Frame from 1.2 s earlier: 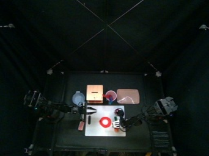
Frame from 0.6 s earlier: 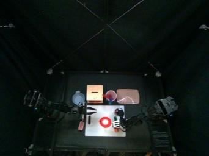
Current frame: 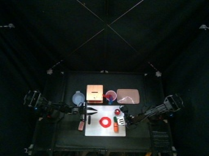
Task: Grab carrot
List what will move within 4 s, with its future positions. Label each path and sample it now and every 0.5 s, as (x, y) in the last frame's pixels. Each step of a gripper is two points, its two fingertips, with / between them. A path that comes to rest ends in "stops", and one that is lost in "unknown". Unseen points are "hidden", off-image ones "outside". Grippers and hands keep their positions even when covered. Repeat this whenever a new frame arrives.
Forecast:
robot's left gripper: (96, 110)/(96, 116) (96, 110)/(96, 116) (95, 108)/(94, 114) (94, 107)/(94, 112) (94, 107)/(94, 113) (94, 109)/(94, 115) (94, 110)/(93, 116) stops
robot's right gripper: (116, 122)/(121, 120) (117, 120)/(120, 114) (118, 121)/(119, 113) (118, 119)/(119, 112) (120, 121)/(122, 116) (123, 122)/(128, 122) (118, 124)/(123, 124) (114, 123)/(120, 124) (112, 123)/(119, 124)

